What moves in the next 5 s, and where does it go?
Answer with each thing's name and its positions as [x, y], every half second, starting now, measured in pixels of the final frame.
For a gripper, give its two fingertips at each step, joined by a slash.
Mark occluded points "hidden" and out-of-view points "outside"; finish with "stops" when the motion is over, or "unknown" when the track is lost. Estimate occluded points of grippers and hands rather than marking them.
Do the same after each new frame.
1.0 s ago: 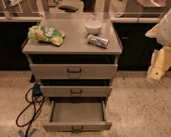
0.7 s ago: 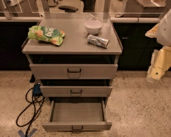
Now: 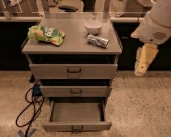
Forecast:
white robot gripper with yellow fingers: [138, 74]/[132, 36] [127, 68]/[122, 33] [116, 61]/[112, 30] [106, 54]/[101, 24] [98, 43]/[90, 12] [99, 36]/[89, 7] [107, 30]/[100, 4] [119, 21]/[115, 0] [128, 12]/[123, 0] [127, 12]/[123, 0] [123, 11]/[122, 0]

